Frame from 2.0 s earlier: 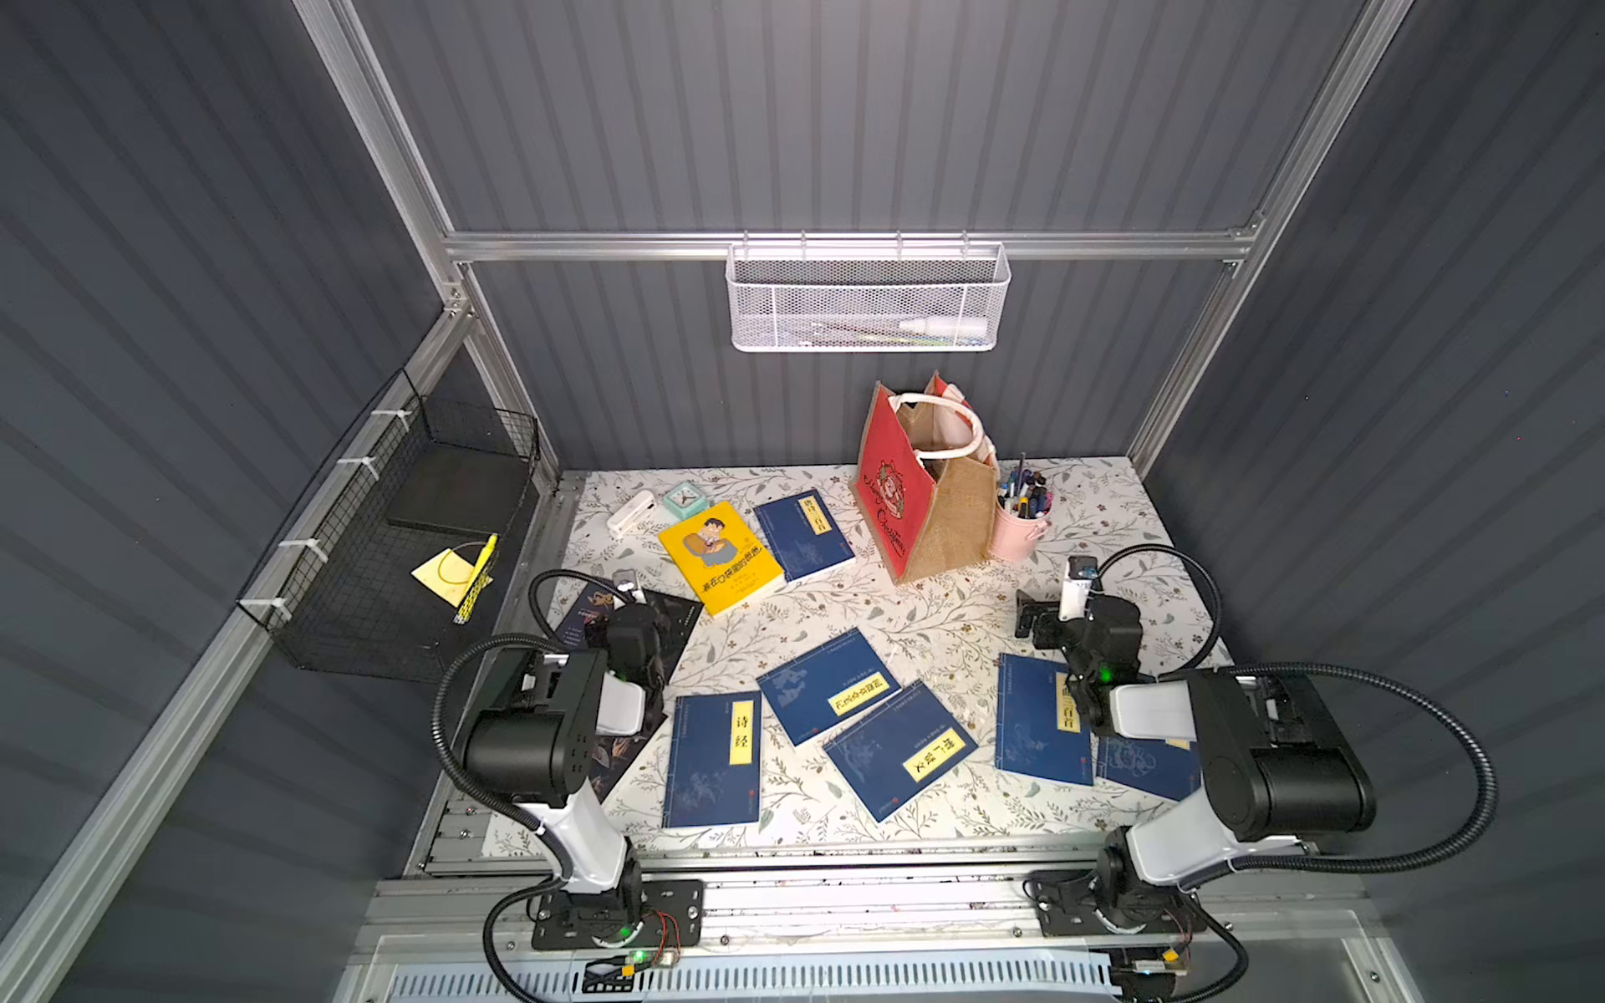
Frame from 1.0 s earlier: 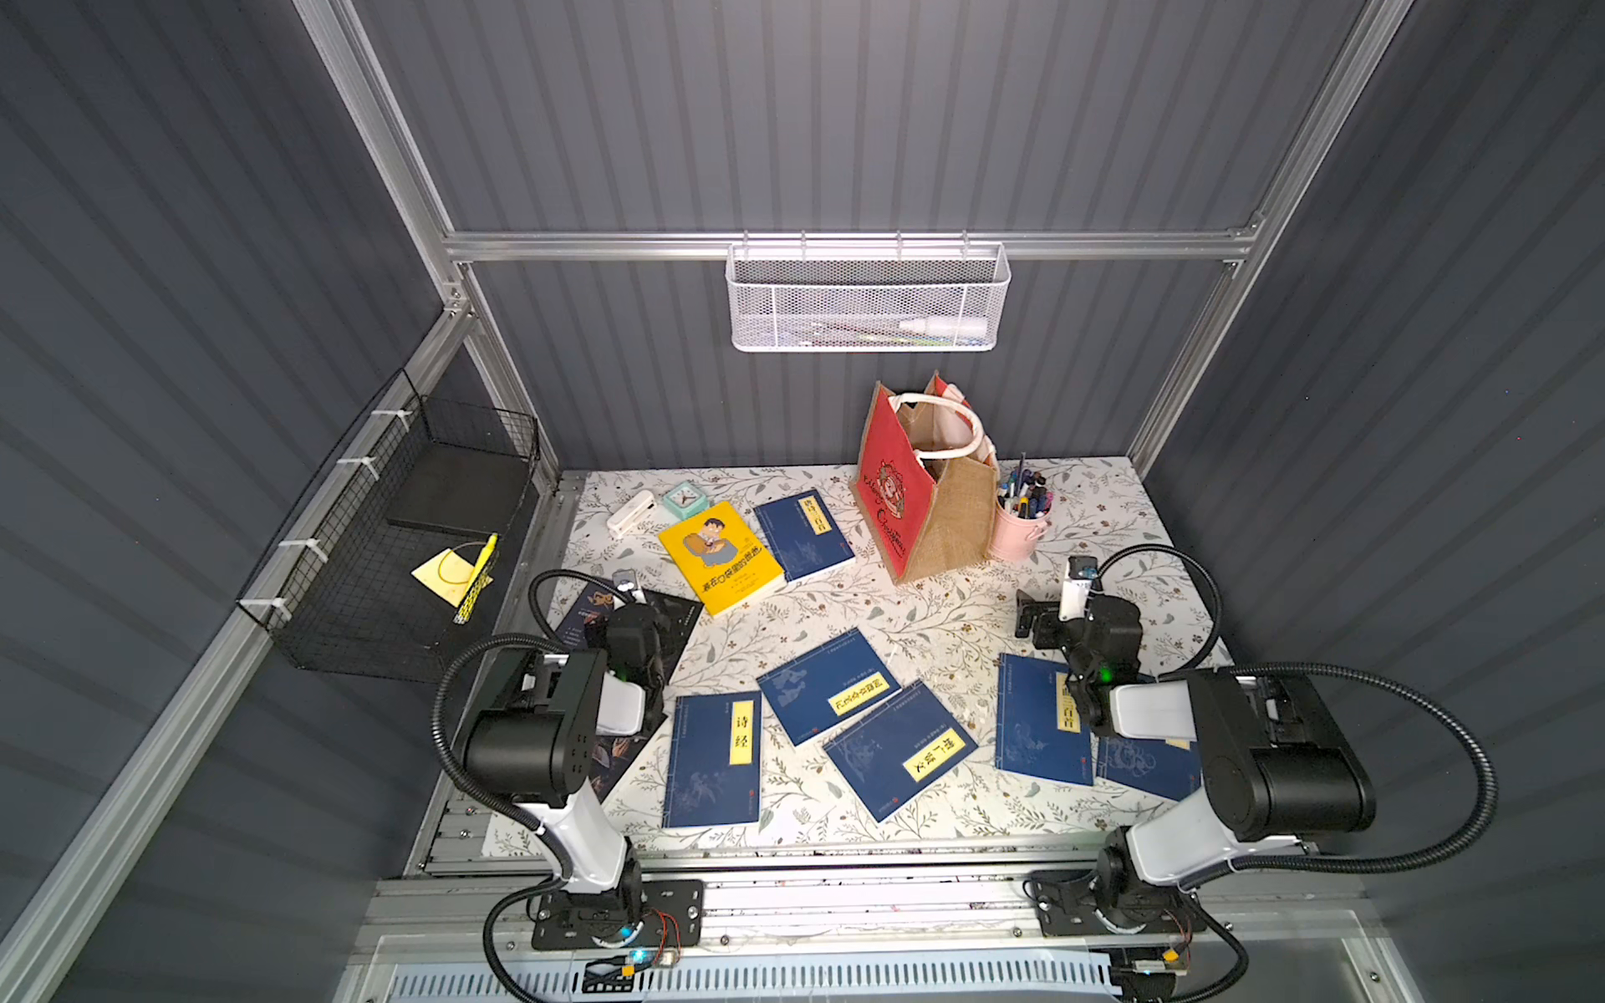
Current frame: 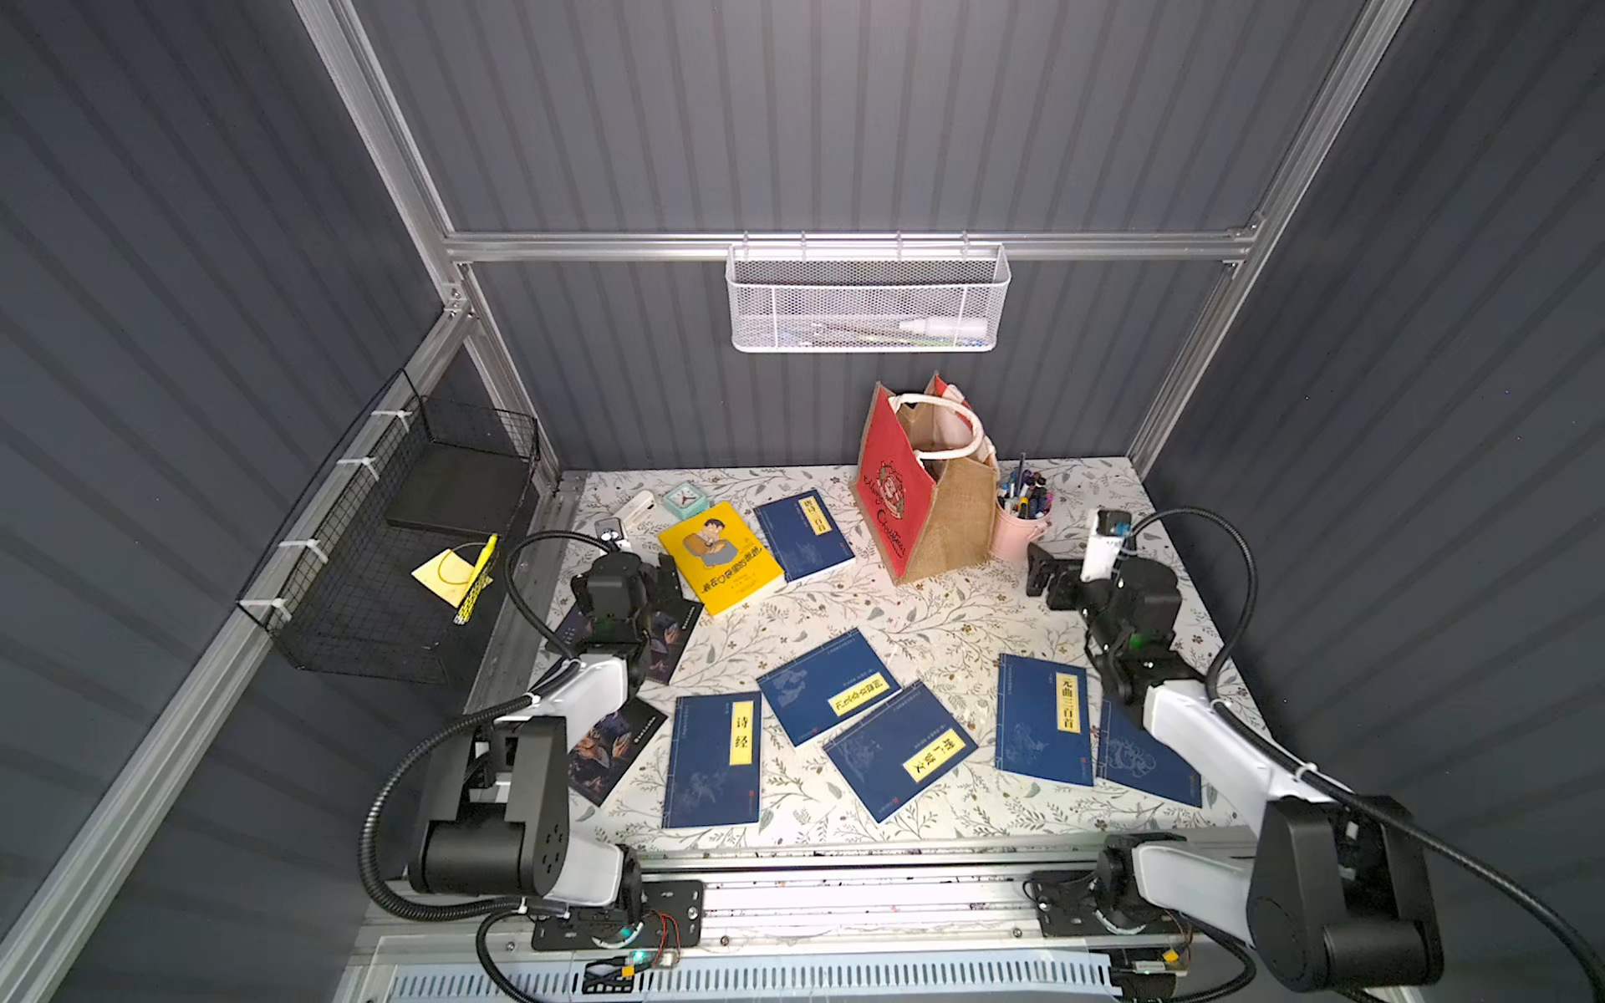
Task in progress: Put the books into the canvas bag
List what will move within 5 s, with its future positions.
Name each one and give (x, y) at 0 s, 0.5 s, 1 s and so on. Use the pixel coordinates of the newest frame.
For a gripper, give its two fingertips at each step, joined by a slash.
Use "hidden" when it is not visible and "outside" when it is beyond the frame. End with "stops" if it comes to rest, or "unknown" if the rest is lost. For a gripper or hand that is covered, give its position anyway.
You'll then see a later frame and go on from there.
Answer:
red and tan canvas bag: (925, 484) (925, 484) (925, 484) (925, 484) (925, 484) (924, 485) (920, 489) (915, 493) (912, 507) (931, 542) (935, 554)
left gripper: (657, 557)/(675, 579) (757, 548)/(767, 575) (797, 523)/(805, 551) (839, 484)/(845, 512) (866, 469)/(870, 494) (866, 464)/(870, 488) (880, 435)/(885, 460) (896, 465)/(899, 488) (898, 486)/(901, 507) (912, 518)/(914, 539) (888, 527)/(892, 556)
right gripper: (1031, 552)/(1028, 589) (939, 476)/(940, 512) (907, 488)/(913, 523) (900, 498)/(908, 534) (891, 472)/(899, 506) (894, 488)/(903, 522) (910, 500)/(919, 532) (944, 455)/(949, 482) (952, 447)/(954, 472) (976, 485)/(978, 515) (1003, 544)/(1002, 585)

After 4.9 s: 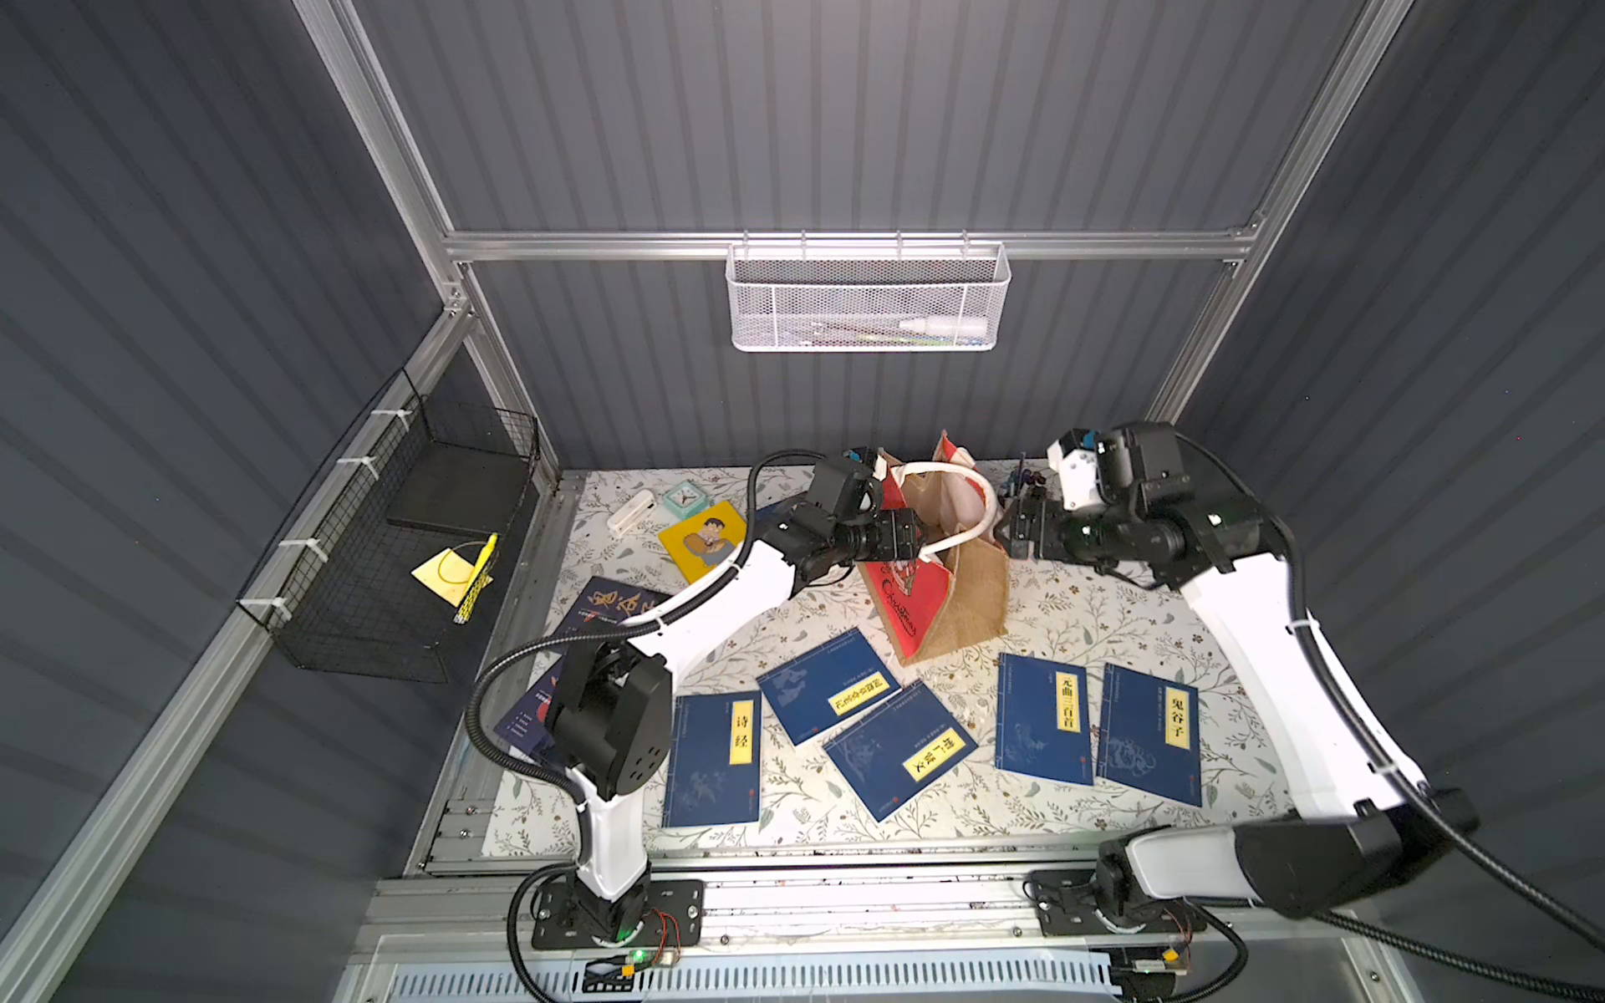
blue book with short yellow label: (715, 760) (715, 760) (715, 760) (715, 760) (722, 758) (751, 751) (754, 743) (754, 726) (740, 629) (757, 596) (795, 577)
left gripper: (918, 522)/(920, 549) (770, 549)/(777, 582) (700, 670)/(710, 705) (702, 715)/(707, 742) (713, 710)/(719, 736) (726, 711)/(736, 732) (732, 716)/(742, 732) (736, 710)/(744, 721) (725, 617)/(730, 629) (745, 583)/(750, 596) (784, 565)/(787, 577)
right gripper: (1008, 509)/(1008, 549) (980, 685)/(978, 727) (815, 725)/(818, 762) (755, 722)/(760, 757) (764, 726)/(769, 760) (781, 719)/(788, 749) (786, 718)/(793, 748) (790, 713)/(796, 745) (833, 570)/(847, 603) (984, 494)/(984, 528) (975, 493)/(975, 524)

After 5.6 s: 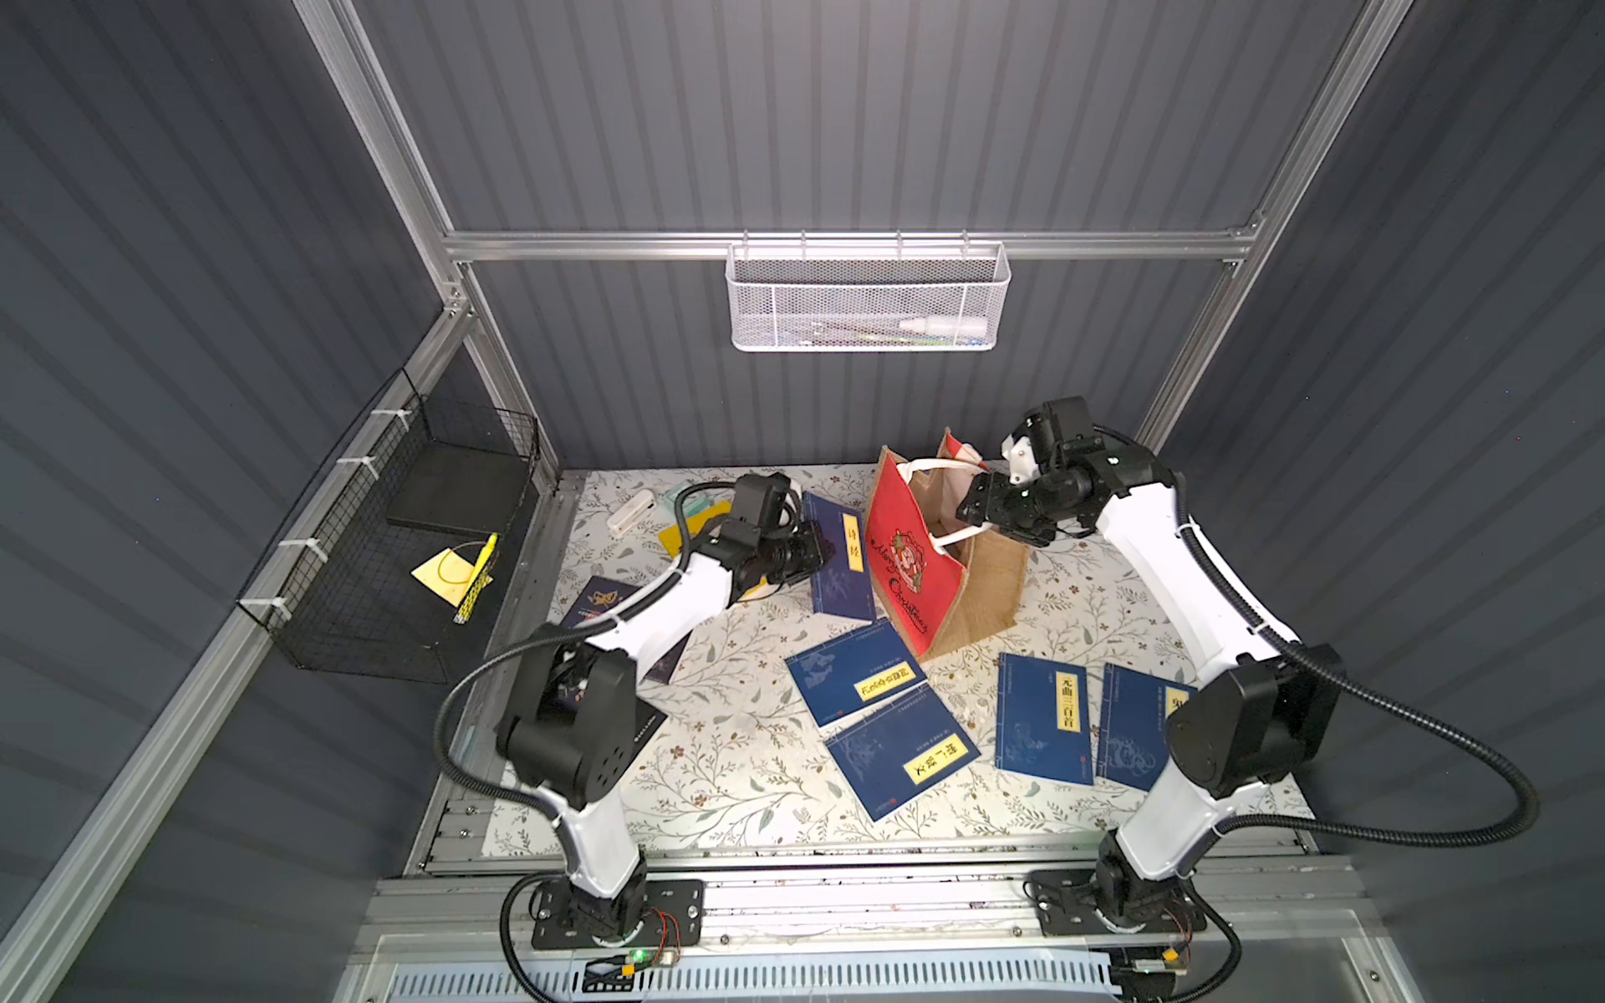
red and tan canvas bag: (946, 549) (950, 549) (947, 547) (944, 547) (940, 551) (938, 566) (923, 576) (924, 572) (925, 568) (912, 558) (922, 568)
blue book with short yellow label: (838, 557) (848, 541) (810, 516) (847, 473) (921, 462) (892, 517) (887, 551) (879, 547) (870, 543) (858, 533) (895, 541)
blue book with long yellow label: (853, 675) (853, 675) (853, 675) (853, 675) (852, 675) (845, 675) (825, 680) (825, 680) (825, 680) (802, 680) (802, 680)
left gripper: (828, 544)/(830, 557) (835, 527)/(838, 539) (797, 504)/(800, 517) (832, 465)/(835, 477) (909, 457)/(911, 470) (885, 500)/(888, 512) (896, 539)/(904, 546) (885, 537)/(894, 543) (874, 535)/(884, 540) (862, 522)/(872, 528) (896, 529)/(904, 536)
right gripper: (966, 491)/(966, 519) (958, 479)/(958, 506) (989, 455)/(989, 489) (1003, 455)/(1003, 491) (993, 494)/(993, 526) (991, 516)/(989, 542) (964, 528)/(962, 548) (975, 538)/(973, 555) (985, 548)/(984, 562) (961, 554)/(964, 564) (968, 556)/(971, 566)

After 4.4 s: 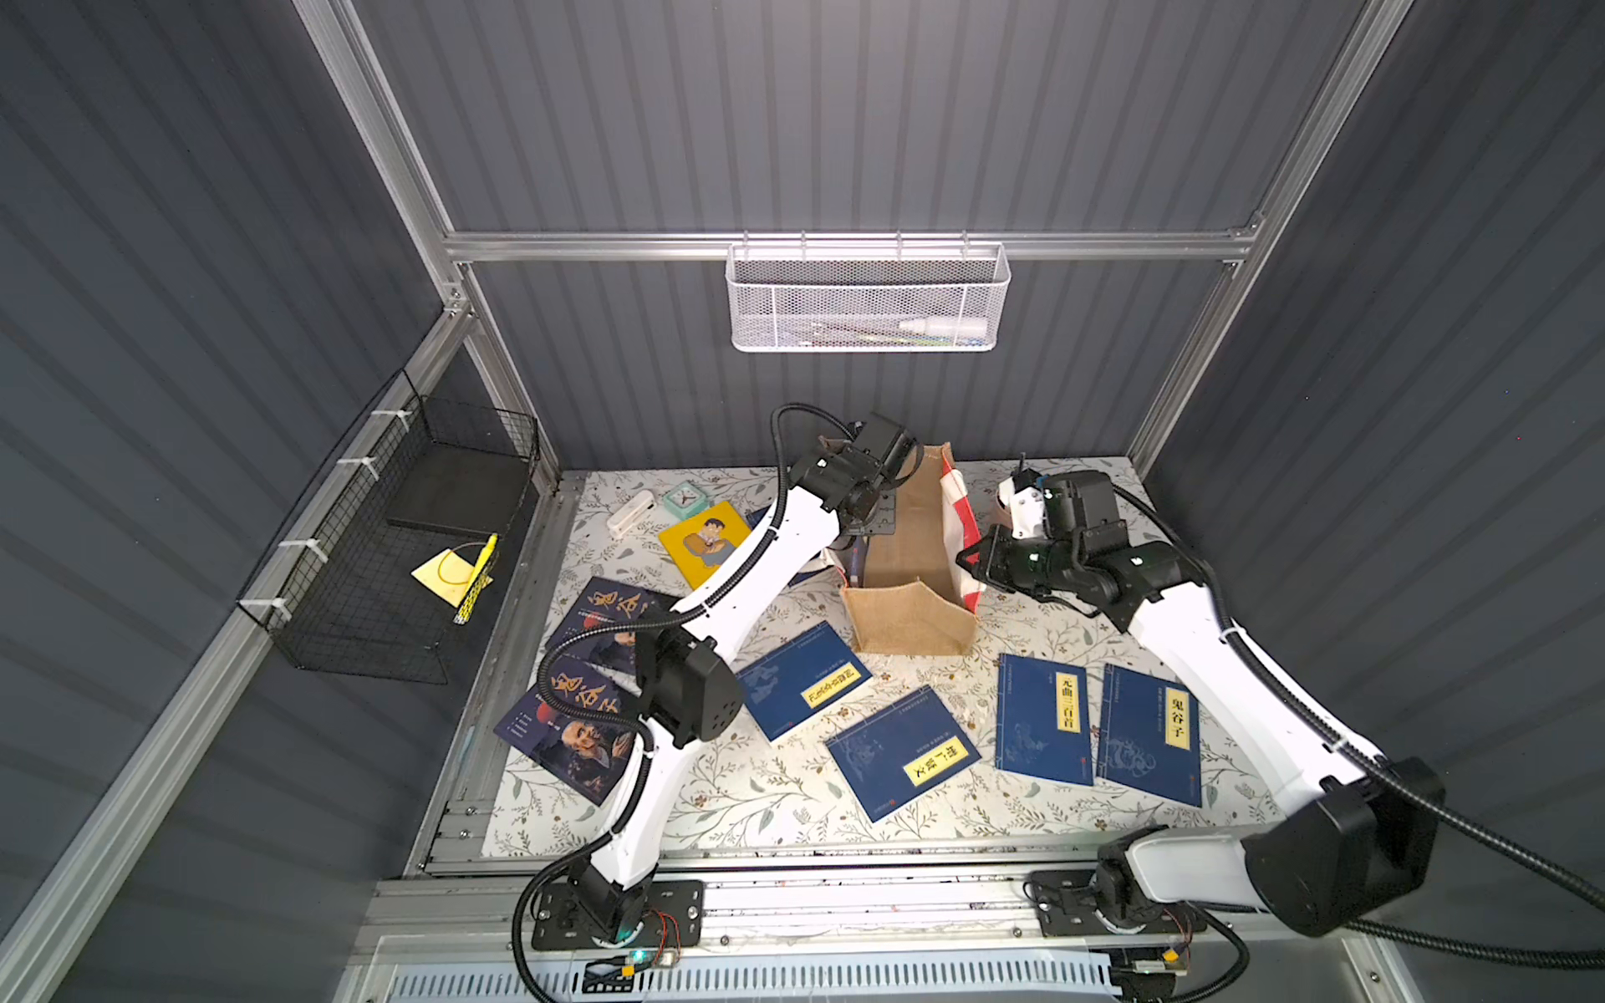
red and tan canvas bag: (910, 557) (921, 567) (930, 574) (936, 577) (938, 577) (945, 574) (948, 567) stops
blue book with short yellow label: (853, 532) (890, 540) (923, 551) (941, 561) (943, 566) (936, 569) (935, 565) stops
left gripper: (858, 522)/(868, 527) (892, 528)/(900, 535) (917, 539)/(924, 547) (929, 549)/(934, 559) (933, 556)/(938, 566) (938, 529)/(938, 557) (891, 485)/(891, 519) (893, 512)/(890, 545) (858, 501)/(858, 537) (825, 614)/(823, 647) (872, 674)/(865, 709)
right gripper: (960, 554)/(963, 564) (967, 556)/(970, 566) (978, 557)/(980, 567) (984, 557)/(987, 567) (981, 557)/(983, 567) (997, 547)/(999, 557) (1000, 535)/(1003, 545) (980, 483)/(980, 502) (1021, 494)/(1021, 532) (1028, 685)/(1023, 725) (935, 749)/(932, 782)

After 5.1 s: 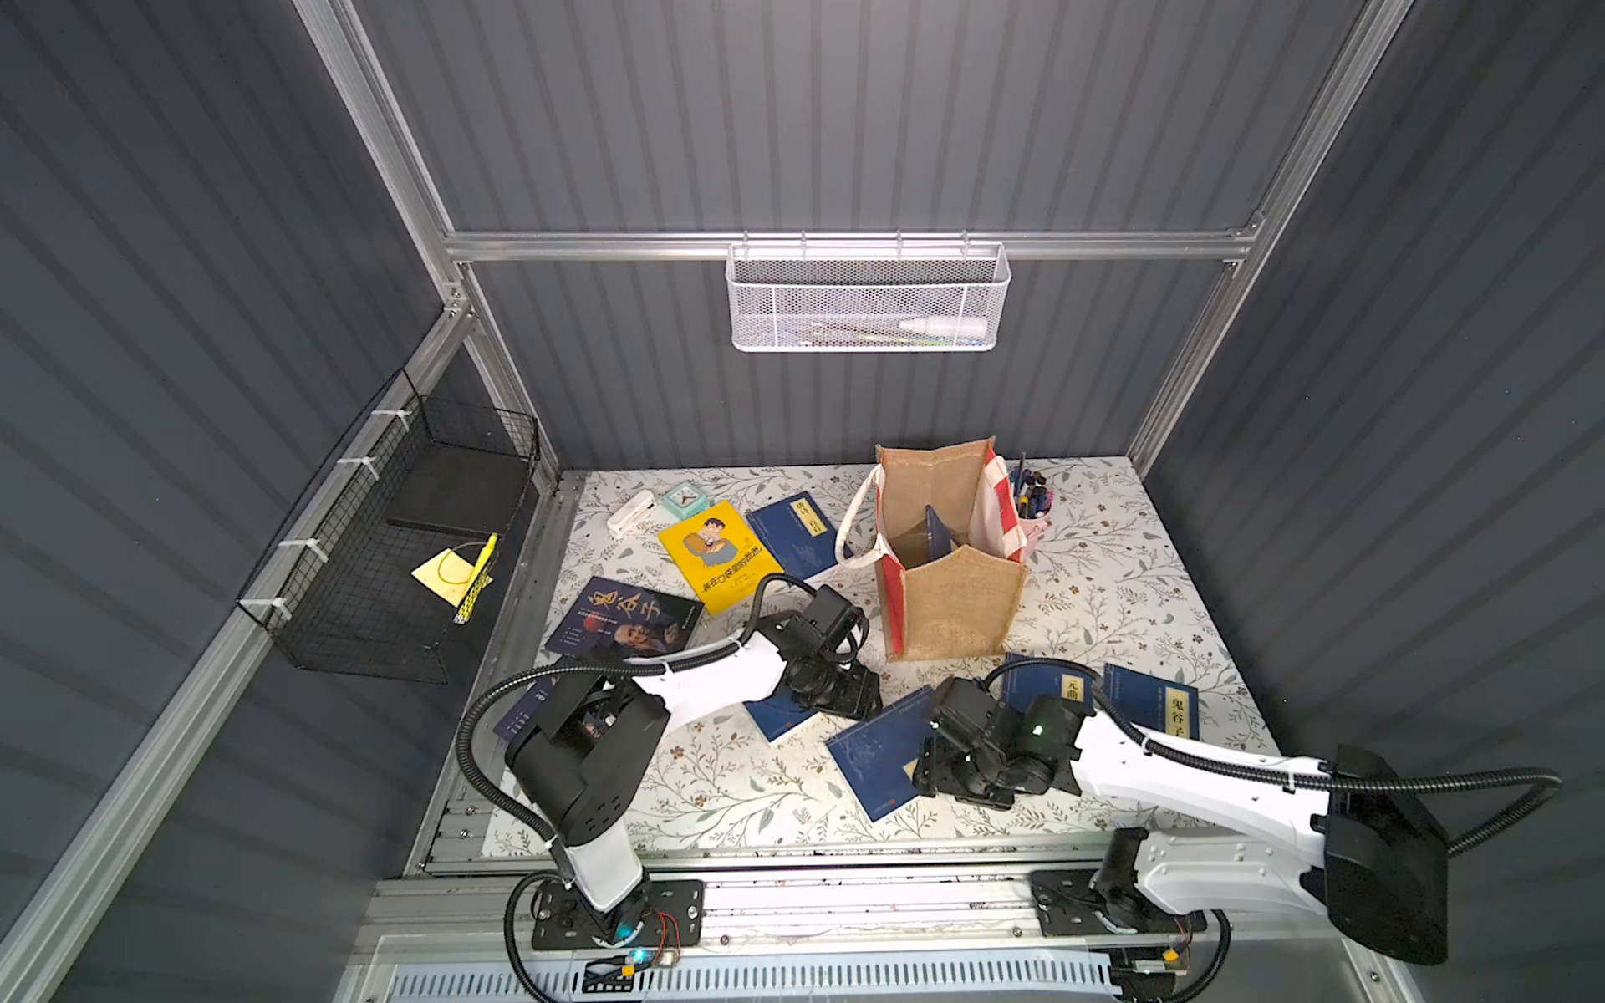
blue book with yellow label: (903, 750) (903, 750) (883, 742) (871, 744) (860, 725) (848, 706) (850, 580) (864, 462) (938, 453) (958, 496) hidden
left gripper: (878, 682)/(870, 717) (880, 687)/(873, 720) (888, 685)/(880, 715) (872, 689)/(870, 708) (856, 674)/(854, 690) (839, 658)/(839, 671) (836, 551)/(838, 563) (846, 449)/(849, 462) (924, 442)/(926, 455) (946, 485)/(948, 497) (948, 509)/(948, 524)
right gripper: (923, 757)/(920, 790) (918, 755)/(915, 785) (913, 737)/(913, 762) (923, 724)/(924, 749) (931, 690)/(934, 715) (940, 657)/(945, 682) (975, 584)/(977, 608) (1009, 521)/(1007, 542) (1013, 535)/(1013, 547) stops

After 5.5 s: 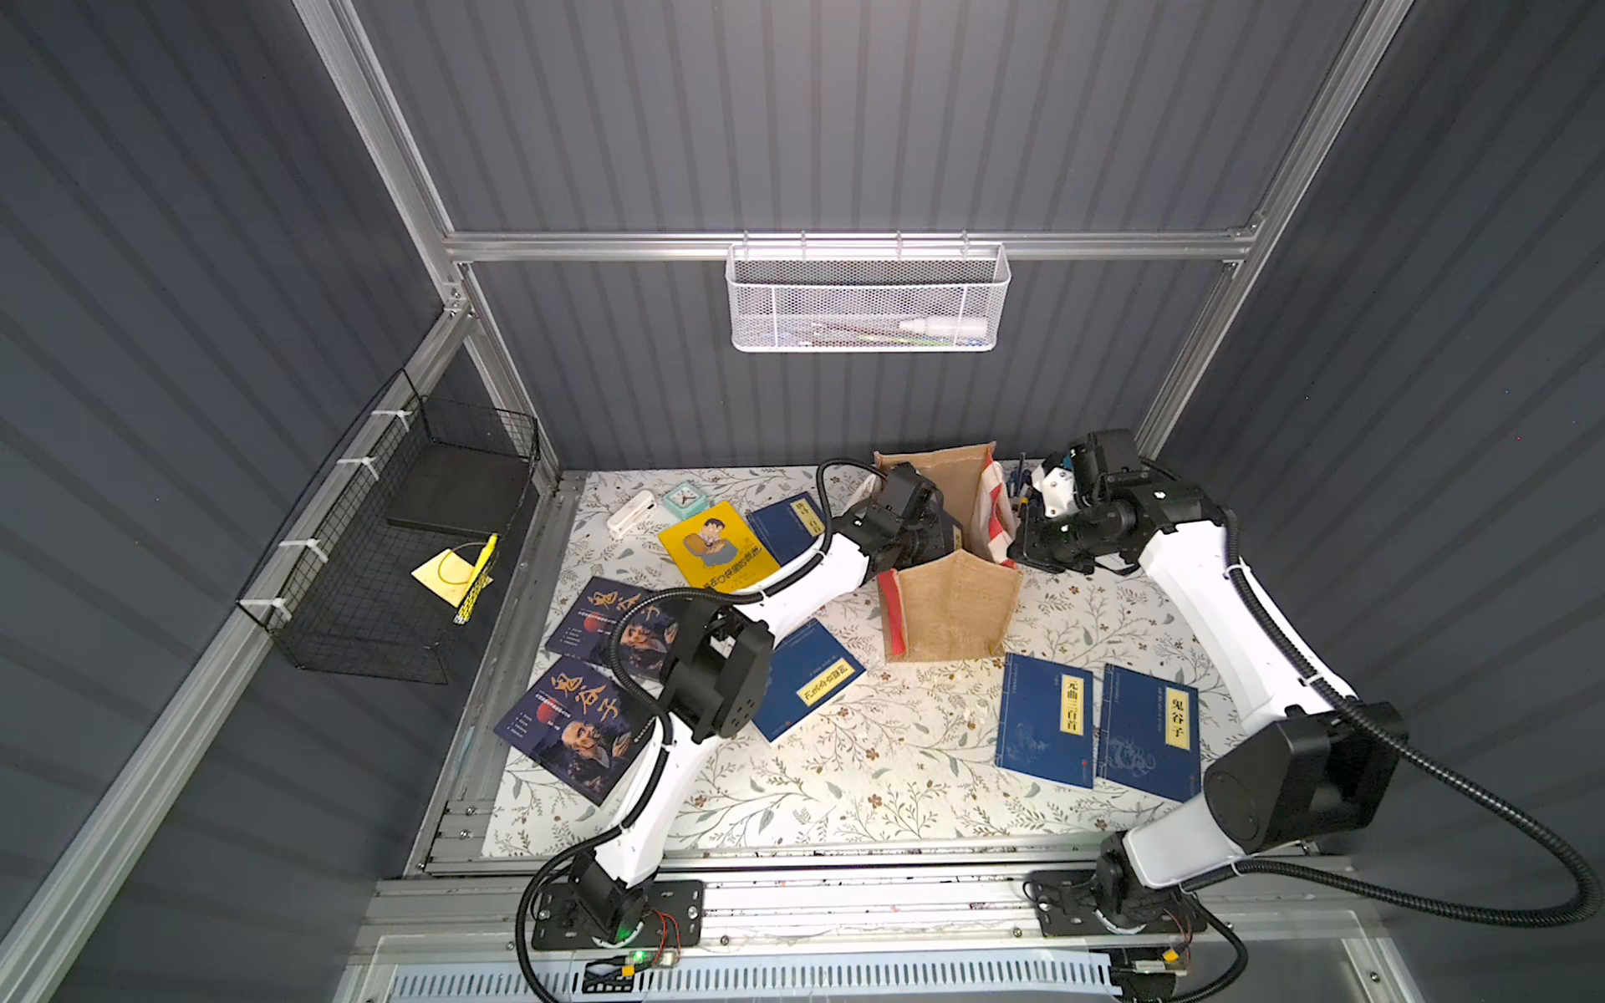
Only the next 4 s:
left gripper: (950, 534)/(948, 552) (932, 488)/(931, 515) (904, 462)/(904, 497) (837, 516)/(836, 549) (770, 569)/(767, 602) (780, 599)/(777, 632) (780, 604)/(777, 637) (789, 635)/(790, 663) (799, 665)/(802, 689)
right gripper: (1013, 544)/(1013, 557) (1016, 540)/(1016, 552) (1017, 545)/(1017, 560) (1013, 590)/(1009, 615) (1008, 634)/(1001, 670) (903, 725)/(900, 762) (833, 715)/(828, 752) (842, 698)/(836, 732) (851, 681)/(844, 713)

